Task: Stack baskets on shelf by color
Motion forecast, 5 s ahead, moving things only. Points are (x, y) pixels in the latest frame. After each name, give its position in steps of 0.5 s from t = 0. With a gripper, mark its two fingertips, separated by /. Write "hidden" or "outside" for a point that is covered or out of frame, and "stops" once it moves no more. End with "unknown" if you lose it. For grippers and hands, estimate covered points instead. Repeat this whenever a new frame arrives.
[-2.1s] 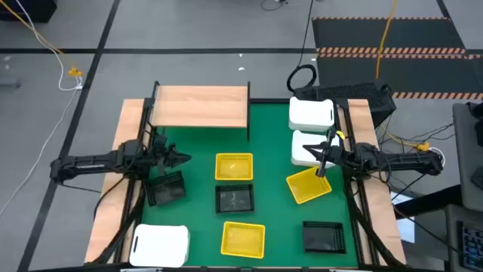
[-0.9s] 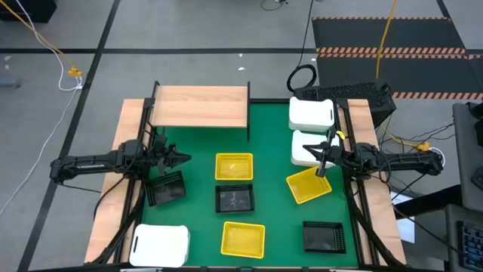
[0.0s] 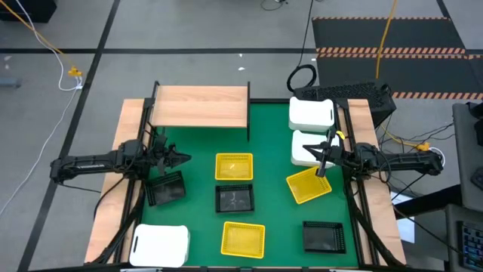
robot's left gripper: (191, 158)/(191, 159) (191, 158)/(191, 158) (191, 157)/(191, 158) (191, 153)/(191, 154) (183, 138)/(184, 140) (189, 132)/(189, 134) (219, 136)/(221, 142) (238, 141)/(240, 149) (239, 143)/(241, 151) (239, 141)/(240, 149) (238, 138)/(240, 146)
robot's right gripper: (302, 148)/(302, 148) (302, 148)/(302, 148) (303, 146)/(303, 146) (308, 133)/(308, 133) (297, 135)/(298, 134) (282, 153)/(283, 148) (293, 172)/(293, 166) (295, 178)/(294, 171) (293, 176)/(292, 170) (297, 180)/(296, 174) (296, 178)/(296, 176)

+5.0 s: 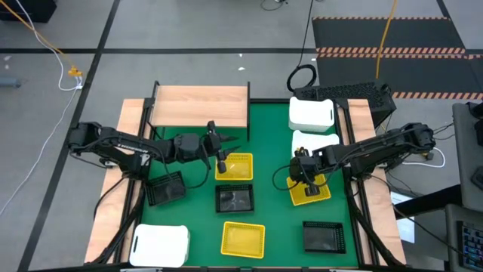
yellow plastic basket: (309, 188) (305, 189) (284, 158) (259, 119) (241, 97) (236, 101) (230, 104) stops
robot's left gripper: (238, 138)/(240, 146) (238, 138)/(240, 146) (238, 137)/(240, 145) (217, 121)/(222, 127) (197, 117)/(204, 122) stops
robot's right gripper: (296, 178)/(296, 176) (293, 177)/(292, 177) (285, 177)/(284, 176) (258, 129)/(258, 129) (243, 79)/(244, 79) (239, 87)/(240, 86) (236, 91)/(238, 90) (237, 108)/(238, 100) (236, 124)/(235, 116) (229, 122)/(228, 114) (232, 121)/(231, 113)

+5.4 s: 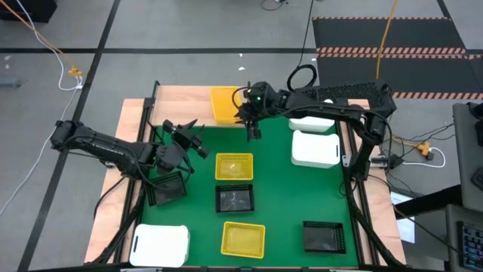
robot's right gripper: (235, 121)/(234, 116) (234, 118)/(234, 117) (233, 118)/(233, 116) (237, 120)/(237, 112) (259, 162)/(255, 156) (238, 152)/(234, 145) (252, 167)/(247, 163) (266, 170)/(260, 167) (256, 168)/(251, 165) (253, 167)/(247, 164) (249, 167)/(246, 165)

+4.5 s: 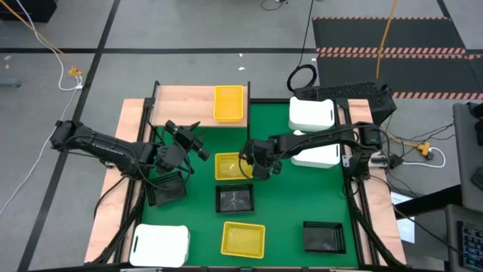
yellow plastic basket: (234, 166) (233, 165) (229, 156) (219, 116) (211, 68) (226, 77) (227, 84) (228, 90) (230, 96) (230, 100) (230, 103)
robot's left gripper: (200, 122)/(206, 127) (200, 122)/(206, 127) (200, 122)/(206, 127) (201, 128)/(207, 133) (200, 130)/(206, 135) stops
robot's right gripper: (253, 167)/(247, 164) (249, 167)/(246, 165) (246, 164)/(246, 164) (235, 146)/(234, 146) (223, 79)/(223, 79) (229, 94)/(229, 93) (227, 100)/(227, 100) (229, 107)/(229, 107) (232, 111)/(232, 110) (230, 112)/(231, 107) (241, 132)/(241, 126)

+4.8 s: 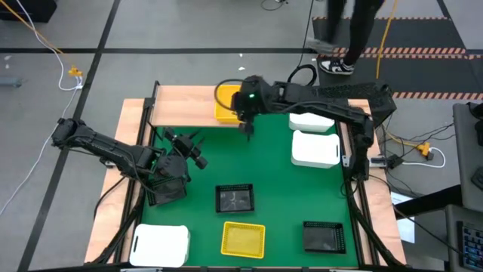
robot's left gripper: (199, 131)/(205, 137) (198, 132)/(204, 137) (199, 129)/(206, 134) (204, 130)/(210, 135) (214, 142)/(218, 148) (215, 144)/(219, 150) (215, 144)/(219, 150) (215, 144)/(219, 150) (214, 145)/(218, 151) stops
robot's right gripper: (233, 114)/(234, 107) (262, 165)/(261, 160) (265, 185)/(262, 180) (261, 209)/(258, 205) (266, 238)/(262, 235) (264, 244)/(260, 241) (266, 236)/(262, 233) (267, 232)/(263, 230) (264, 224)/(261, 223) (264, 232)/(260, 232) (261, 234)/(257, 235)

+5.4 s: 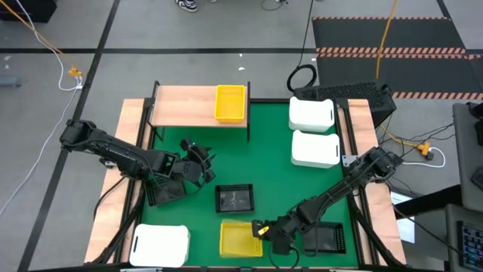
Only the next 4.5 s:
yellow plastic basket: (241, 239) (243, 242) (224, 193) (202, 95) (225, 80) (229, 89) (230, 94) (230, 98) stops
robot's left gripper: (212, 149)/(216, 155) (212, 149)/(216, 155) (211, 149)/(215, 155) (210, 144)/(215, 150) (204, 139)/(208, 145) (203, 139)/(207, 145) (203, 140)/(207, 146) (202, 140)/(206, 146) (199, 145)/(203, 151) (212, 159)/(215, 165)
robot's right gripper: (260, 240)/(259, 240) (262, 243)/(262, 243) (248, 202)/(247, 201) (218, 111)/(218, 111) (227, 98)/(227, 98) (231, 107)/(231, 107) (233, 109)/(233, 109) (231, 114)/(232, 111) (235, 134)/(236, 128) (256, 165)/(257, 159)

